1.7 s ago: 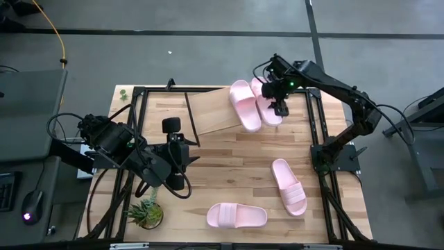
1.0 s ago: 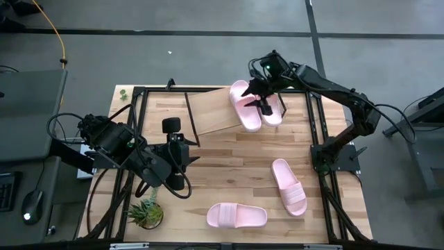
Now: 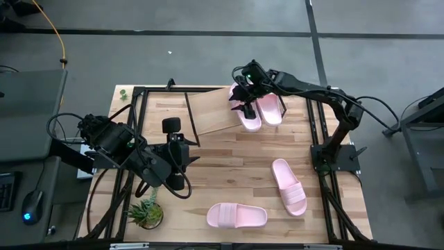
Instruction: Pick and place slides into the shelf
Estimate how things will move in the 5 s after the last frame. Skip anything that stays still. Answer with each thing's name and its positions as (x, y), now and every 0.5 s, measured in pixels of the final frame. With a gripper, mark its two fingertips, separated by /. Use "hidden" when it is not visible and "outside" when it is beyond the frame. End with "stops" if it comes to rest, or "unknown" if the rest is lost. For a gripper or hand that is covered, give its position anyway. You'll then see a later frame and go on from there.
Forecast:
robot's left gripper: (198, 145)/(199, 156) (198, 145)/(199, 156) (198, 145)/(199, 156) (197, 144)/(198, 155) (198, 140)/(199, 150) (189, 119)/(191, 129) (185, 125)/(186, 135) (190, 150)/(188, 159) (194, 158)/(192, 167) stops
robot's right gripper: (231, 109)/(229, 101) (235, 106)/(234, 97) (232, 105)/(231, 96) (228, 113)/(226, 105) (225, 132)/(222, 124) (222, 155)/(219, 146) (220, 174)/(216, 165) (223, 190)/(219, 179) (228, 197)/(226, 185) (226, 188)/(225, 178) (234, 192)/(233, 182)

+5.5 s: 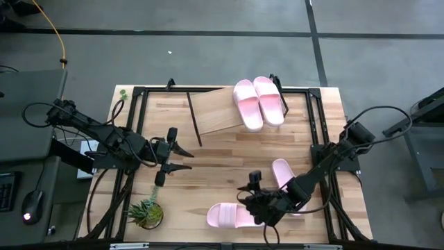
robot's right gripper: (238, 199)/(237, 189) (243, 202)/(243, 191) (257, 194)/(258, 184) (271, 185)/(271, 174) (285, 185)/(285, 177) (290, 189)/(290, 181) (289, 188)/(290, 181) (290, 192)/(290, 186) (290, 192)/(290, 189) stops

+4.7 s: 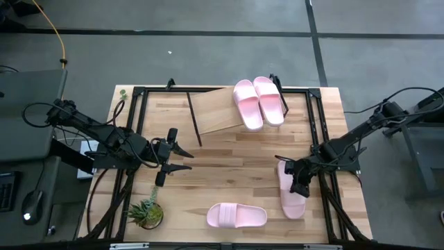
pink slide with ribbed strap: (291, 190) (291, 183) (287, 173) (283, 164) (267, 146) (254, 134) (242, 122) (232, 113) (223, 110) (224, 110) (232, 112)
robot's right gripper: (291, 192)/(291, 192) (288, 187)/(288, 187) (285, 179)/(285, 179) (281, 170)/(281, 170) (266, 152)/(266, 152) (252, 139)/(252, 139) (241, 126)/(241, 126) (231, 116)/(231, 116) (221, 113)/(221, 113) (222, 113)/(222, 113) (230, 112)/(230, 112)

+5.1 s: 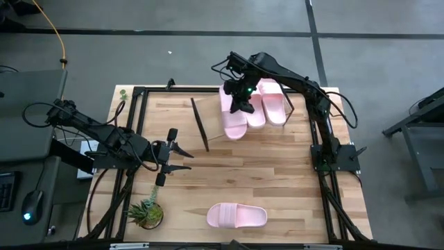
robot's right gripper: (232, 112)/(232, 112) (233, 111)/(233, 111) (232, 110)/(231, 107) (228, 116)/(227, 110) (221, 120)/(218, 113) (222, 130)/(219, 122) (226, 126)/(224, 118) (230, 126)/(228, 119) (223, 133)/(221, 125) (219, 140)/(217, 133) (226, 157)/(223, 150)

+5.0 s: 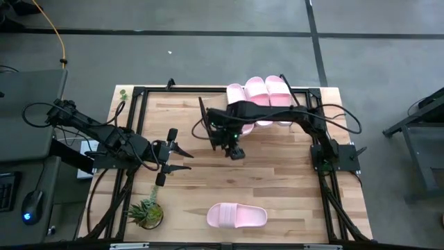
robot's left gripper: (194, 159)/(191, 168) (193, 159)/(191, 168) (191, 159)/(189, 167) (194, 162)/(193, 171) (203, 179)/(200, 187) (199, 192)/(195, 200) (205, 191)/(202, 198) (205, 192)/(202, 199) (207, 188)/(204, 195) (214, 188)/(211, 194) (219, 205)/(215, 210)
robot's right gripper: (226, 157)/(223, 150) (229, 173)/(225, 166) (230, 176)/(226, 168) (234, 191)/(230, 181) (237, 200)/(233, 190) (240, 188)/(238, 177) (251, 165)/(254, 154) (265, 162)/(267, 151) (272, 178)/(269, 167) stops

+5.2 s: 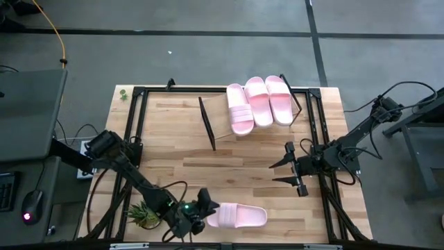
pink slide with ribbed strap: (237, 216) (237, 216) (237, 216) (237, 216) (237, 216) (237, 216) (238, 217) (239, 216) (240, 213) (240, 205) (239, 199)
robot's left gripper: (219, 206)/(216, 210) (220, 207)/(216, 212) (218, 211)/(215, 216) (222, 212)/(219, 216) (222, 211)/(219, 215) (225, 211)/(222, 216) (226, 212)/(223, 217) (225, 214)/(224, 216) (226, 210)/(225, 210) (226, 201)/(226, 201) (227, 193)/(227, 193)
robot's right gripper: (272, 180)/(269, 169) (272, 179)/(269, 168) (272, 179)/(269, 168) (272, 179)/(269, 168) (271, 179)/(269, 168) (271, 179)/(269, 168) (271, 179)/(269, 168) (271, 179)/(269, 168) (271, 179)/(269, 168) (271, 177)/(269, 166) (269, 169)/(268, 159)

